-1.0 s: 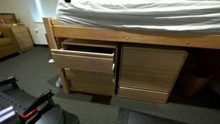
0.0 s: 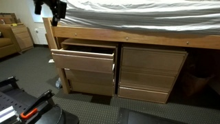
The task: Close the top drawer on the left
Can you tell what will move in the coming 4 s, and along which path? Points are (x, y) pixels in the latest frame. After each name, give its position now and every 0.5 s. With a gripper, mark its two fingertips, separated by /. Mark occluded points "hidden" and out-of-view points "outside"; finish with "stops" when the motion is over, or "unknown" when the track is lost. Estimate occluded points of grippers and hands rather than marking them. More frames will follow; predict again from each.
gripper: (55, 26)/(39, 15) (44, 44)/(28, 33) (53, 53)/(41, 47) (47, 60)/(38, 53) (46, 65)/(38, 58) (58, 69)/(52, 64) (65, 69)/(60, 65) (68, 72)/(67, 65) (69, 70)/(68, 63)

